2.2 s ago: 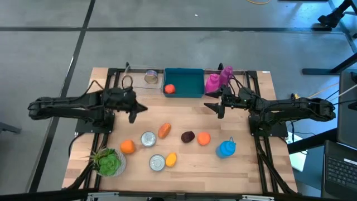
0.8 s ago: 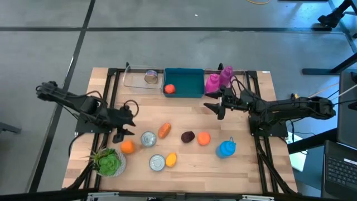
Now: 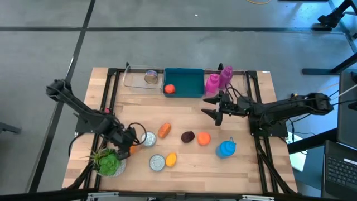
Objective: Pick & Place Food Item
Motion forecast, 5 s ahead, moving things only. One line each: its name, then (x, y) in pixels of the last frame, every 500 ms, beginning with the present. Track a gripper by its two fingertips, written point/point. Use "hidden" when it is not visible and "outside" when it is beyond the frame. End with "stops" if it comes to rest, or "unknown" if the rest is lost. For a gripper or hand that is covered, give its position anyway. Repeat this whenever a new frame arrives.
robot's left gripper: (127, 144)/(128, 151) (127, 143)/(130, 149) (127, 143)/(130, 149) (126, 143)/(129, 151) (119, 140)/(125, 149) (121, 139)/(130, 149) (121, 138)/(131, 148) (119, 140)/(130, 148) (119, 141)/(130, 149) (121, 142)/(132, 151) (123, 142)/(131, 150)
robot's right gripper: (201, 110)/(203, 100) (200, 113)/(202, 104) (200, 116)/(201, 106) stops

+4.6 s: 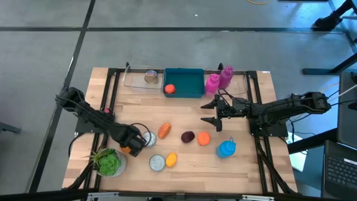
orange fruit: (126, 147) (126, 149) (126, 149) (127, 140) (141, 121) (148, 109) (161, 107) (167, 108) (168, 109) stops
robot's left gripper: (121, 141)/(132, 151) (123, 142)/(130, 150) (123, 142)/(130, 151) (127, 135)/(133, 143) (141, 117)/(145, 126) (149, 103)/(154, 114) (163, 102)/(166, 113) (169, 104)/(171, 116) (170, 104)/(172, 116) (170, 103)/(173, 115) (174, 105)/(175, 117)
robot's right gripper: (201, 119)/(201, 108) (201, 119)/(201, 108) (201, 119)/(201, 108) (201, 119)/(201, 108) (201, 118)/(201, 107) (197, 116)/(197, 105) (188, 117)/(187, 108) (180, 113)/(178, 107) (174, 112)/(171, 106) (172, 112)/(168, 106) (174, 116)/(168, 109)

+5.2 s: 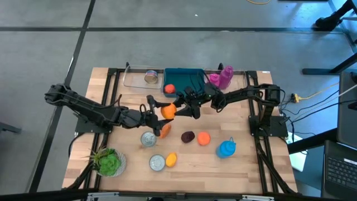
orange fruit: (168, 111) (170, 109) (171, 110) (173, 110) (174, 109) (175, 110) (175, 110) (177, 109) (180, 102) (185, 85) (180, 70)
robot's left gripper: (174, 105)/(176, 117) (174, 104)/(176, 116) (174, 105)/(176, 117) (175, 104)/(177, 116) (177, 102)/(179, 113) (177, 102)/(179, 113) (176, 101)/(180, 115) (172, 102)/(177, 116) (155, 102)/(162, 116) (147, 102)/(155, 115) (144, 103)/(153, 114)
robot's right gripper: (174, 116)/(169, 110) (174, 114)/(168, 107) (173, 113)/(168, 105) (173, 114)/(168, 106) (173, 114)/(168, 107) (173, 114)/(168, 107) (175, 114)/(169, 107) (175, 113)/(170, 106) (179, 106)/(173, 98) (180, 88)/(182, 79) (175, 75)/(179, 66)

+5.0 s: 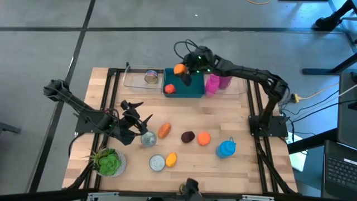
orange fruit: (180, 70) (174, 70) (173, 72) (172, 74) (171, 76) stops
robot's right gripper: (175, 75)/(179, 66) (169, 74)/(173, 66) (168, 76)/(172, 69) (167, 81)/(171, 73) (167, 81)/(171, 73) (167, 81)/(171, 73) (167, 82)/(171, 73) (167, 81)/(171, 72) (166, 81)/(171, 72) (166, 81)/(171, 71) (166, 71)/(171, 60)

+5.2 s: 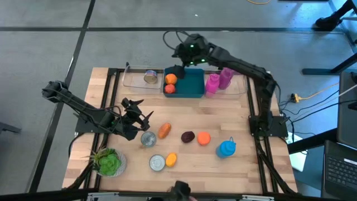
robot's left gripper: (145, 101)/(153, 111) (145, 100)/(153, 111) (145, 101)/(154, 112) (146, 103)/(154, 114) (149, 105)/(155, 116) (157, 110)/(162, 122) (161, 115)/(165, 128) (162, 122)/(166, 133) (160, 128)/(166, 136) stops
robot's right gripper: (168, 69)/(172, 57) (180, 81)/(184, 66) (202, 95)/(205, 80) (204, 104)/(206, 92) (198, 104)/(200, 93) (199, 115)/(196, 100) (206, 119)/(204, 104) (204, 119)/(204, 105) (199, 121)/(199, 107) (194, 121)/(194, 107) (194, 120)/(194, 107)

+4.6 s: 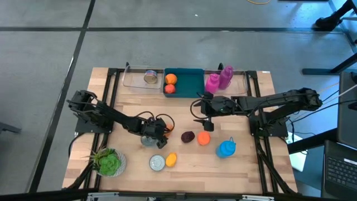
orange sweet potato: (166, 131) (166, 131) (166, 124) (166, 118) (167, 112) (170, 110) (173, 105) (180, 104) stops
robot's left gripper: (161, 129)/(167, 139) (161, 130)/(165, 137) (162, 131)/(164, 136) (165, 120)/(167, 125) (166, 112)/(168, 118) (167, 108)/(169, 114) (170, 102)/(171, 108) (175, 102)/(176, 109) stops
robot's right gripper: (194, 120)/(194, 107) (194, 120)/(194, 107) (193, 120)/(194, 106) (191, 113)/(194, 99) (196, 111)/(198, 98) (200, 114)/(199, 103) (195, 109)/(193, 101) (186, 108)/(184, 101) (180, 108)/(178, 101) stops

